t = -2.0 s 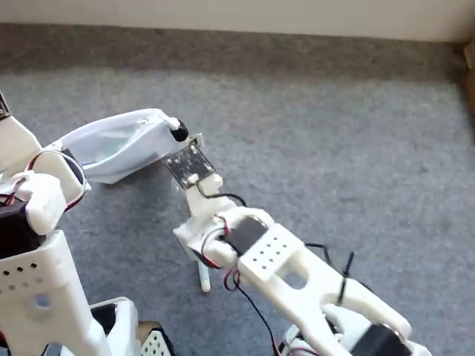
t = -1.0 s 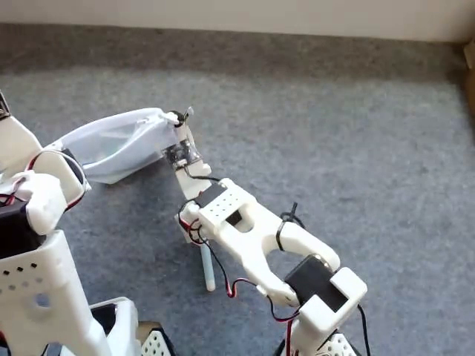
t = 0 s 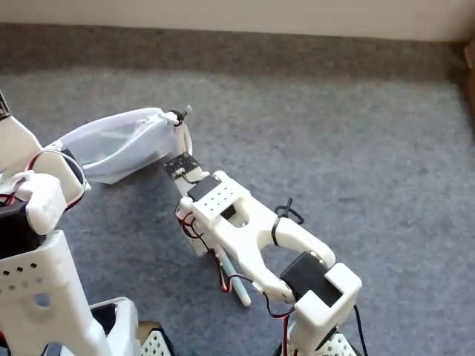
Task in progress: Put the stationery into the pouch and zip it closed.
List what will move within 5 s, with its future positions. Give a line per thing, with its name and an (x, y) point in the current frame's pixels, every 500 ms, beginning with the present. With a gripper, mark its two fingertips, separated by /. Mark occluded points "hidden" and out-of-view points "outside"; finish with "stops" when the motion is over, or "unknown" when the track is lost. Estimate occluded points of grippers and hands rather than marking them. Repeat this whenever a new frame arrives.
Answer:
light blue and white pen: (227, 268) (226, 267) (226, 267) (226, 266) (226, 262) (212, 232) (187, 183) (165, 152) (150, 139) (142, 142) (134, 146)
translucent white zipper pouch: (114, 146) (114, 146) (114, 146) (114, 147) (116, 147) (125, 149) stops
left gripper: (53, 159)/(58, 162) (53, 159)/(58, 162) (53, 160)/(58, 163) (53, 161)/(58, 164) (57, 159)/(62, 162) (68, 157)/(73, 160) stops
right gripper: (206, 254)/(223, 242) (205, 243)/(215, 237) (206, 241)/(216, 235) (206, 237)/(216, 231) (204, 226)/(215, 220) (190, 196)/(205, 188) (172, 149)/(191, 141) (159, 127)/(184, 117) (148, 120)/(174, 110) (136, 127)/(159, 117) (125, 133)/(144, 123)

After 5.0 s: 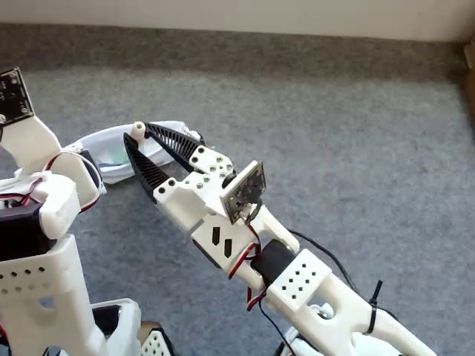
light blue and white pen: (134, 146) (131, 165) (129, 166) stops
right gripper: (125, 133)/(144, 123) (131, 142)/(163, 113) (163, 153)/(195, 126) (181, 151)/(213, 131) (181, 150)/(211, 133) (187, 147)/(204, 136) (189, 146)/(204, 138) (185, 148)/(206, 137) (183, 149)/(204, 137) (183, 149)/(198, 139) (183, 164)/(195, 154)

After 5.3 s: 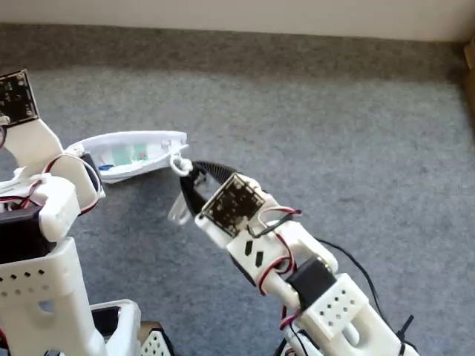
light blue and white pen: (125, 170) (146, 169) (192, 178) hidden hidden hidden hidden hidden hidden (244, 197) (251, 190)
translucent white zipper pouch: (126, 156) (152, 163) (199, 170) (235, 172) (238, 171) (243, 166) (260, 168) (253, 163) (276, 190) (279, 196) (283, 188)
left gripper: (69, 158)/(73, 161) (97, 150)/(102, 153) (157, 138)/(163, 141) (208, 136)/(248, 161) (211, 131)/(278, 180) (220, 131)/(293, 185) (243, 137)/(315, 193) (233, 124)/(305, 175) (241, 133)/(316, 186) (213, 122)/(284, 161) (206, 149)/(255, 185)
right gripper: (183, 174)/(193, 162) (197, 214)/(207, 205) (215, 236)/(227, 228) (223, 245)/(235, 236) (223, 246)/(236, 237) (224, 246)/(236, 237) (228, 243)/(240, 234) (229, 241)/(241, 232) (229, 241)/(241, 232) (229, 240)/(241, 232) (240, 233)/(253, 224)

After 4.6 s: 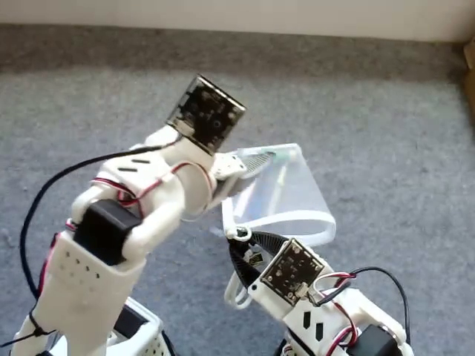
light blue and white pen: (244, 197) (252, 189) (259, 182) (259, 182) (259, 182) (259, 182) (260, 178) stops
translucent white zipper pouch: (278, 195) (284, 186) (288, 179) (288, 179) (288, 179) (288, 178) (287, 173) (285, 169) (282, 168) (281, 169) (281, 174)
left gripper: (206, 119)/(275, 154) (206, 157)/(249, 193) (210, 188)/(231, 225) (230, 191)/(245, 227) (246, 193)/(255, 224) (247, 192)/(250, 202) (249, 193)/(250, 202) (249, 193)/(249, 202) stops
right gripper: (229, 240)/(241, 232) (243, 231)/(256, 222) (255, 224)/(269, 214) (256, 224)/(269, 215) (256, 224)/(270, 215) (257, 224)/(270, 215) (258, 223)/(271, 215) (265, 217)/(279, 209) (283, 204)/(296, 197) (299, 194)/(311, 189) (312, 190)/(322, 187)

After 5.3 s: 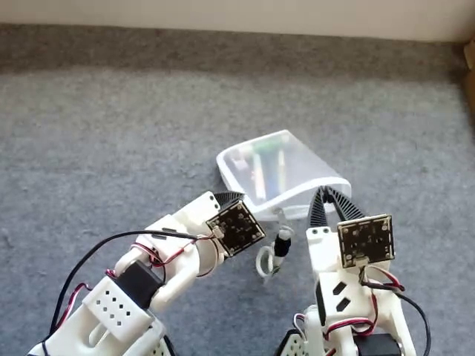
light blue and white pen: (259, 177) (249, 164) (245, 160) (245, 160) (245, 160) (245, 160) (246, 162) (243, 163) (243, 162) (244, 160) (245, 158)
translucent white zipper pouch: (281, 177) (269, 156) (265, 150) (265, 150) (265, 150) (266, 150) (268, 153) (268, 154) (269, 153) (270, 152) (271, 150)
left gripper: (244, 194)/(245, 202) (230, 179)/(233, 188) (224, 175)/(228, 183) (224, 175)/(228, 183) (224, 175)/(228, 183) (226, 176)/(229, 184) (230, 177)/(233, 185) (232, 177)/(236, 185) (239, 175)/(243, 184) (248, 172)/(254, 182) (257, 170)/(265, 180)
right gripper: (320, 187)/(328, 186) (275, 216)/(294, 205) (252, 223)/(290, 202) (244, 200)/(282, 182) (247, 194)/(280, 178) (259, 187)/(273, 179) (279, 180)/(297, 171) (292, 176)/(311, 167) (291, 178)/(309, 170) (283, 183)/(299, 177) (275, 188)/(289, 183)

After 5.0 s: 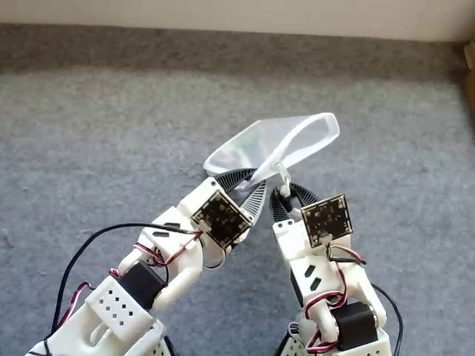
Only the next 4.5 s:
light blue and white pen: (245, 158) (240, 163) (235, 168) hidden hidden hidden hidden hidden (214, 182) (208, 176)
translucent white zipper pouch: (271, 150) (267, 156) (263, 162) (259, 165) (255, 167) (250, 168) (245, 178) (239, 186) (231, 183) (221, 186)
left gripper: (257, 170)/(265, 180) (247, 175)/(254, 186) (236, 181)/(244, 192) (228, 184)/(235, 195) (220, 185)/(228, 196) (212, 186)/(221, 196) (205, 199)/(213, 210) (198, 219)/(204, 229) (187, 233)/(193, 238) (169, 241)/(176, 245)
right gripper: (275, 188)/(289, 183) (292, 178)/(308, 174) (309, 168)/(327, 165) (307, 175)/(327, 169) (293, 193)/(316, 183) (279, 211)/(305, 197) (278, 229)/(297, 219) (287, 232)/(293, 229) (289, 237)/(295, 233) (288, 240)/(295, 237)

